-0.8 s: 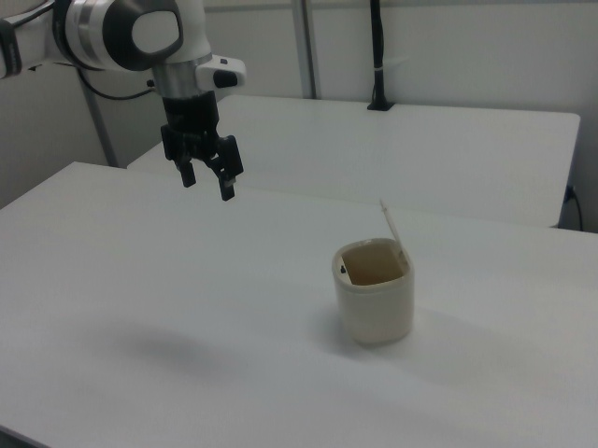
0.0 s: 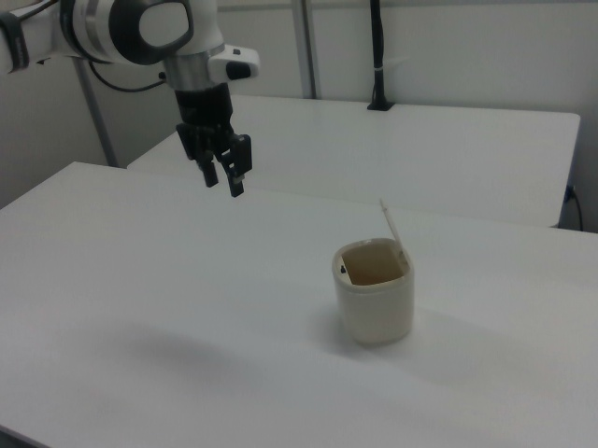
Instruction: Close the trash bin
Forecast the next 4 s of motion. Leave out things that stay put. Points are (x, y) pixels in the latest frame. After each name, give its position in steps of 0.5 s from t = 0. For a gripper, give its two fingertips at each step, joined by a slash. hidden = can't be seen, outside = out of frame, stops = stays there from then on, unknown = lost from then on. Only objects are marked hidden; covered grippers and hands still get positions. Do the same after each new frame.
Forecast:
cream trash bin lid: (393, 231) (393, 231) (393, 231) (389, 236) (385, 240) (380, 248) (374, 258) stops
gripper: (239, 194)/(213, 185) (315, 165)/(314, 164) (387, 168)/(387, 168) (403, 181)/(402, 181) (386, 217)/(386, 216) (367, 239)/(367, 239) (359, 259)/(358, 259) (358, 260)/(358, 260) (359, 249)/(350, 242)

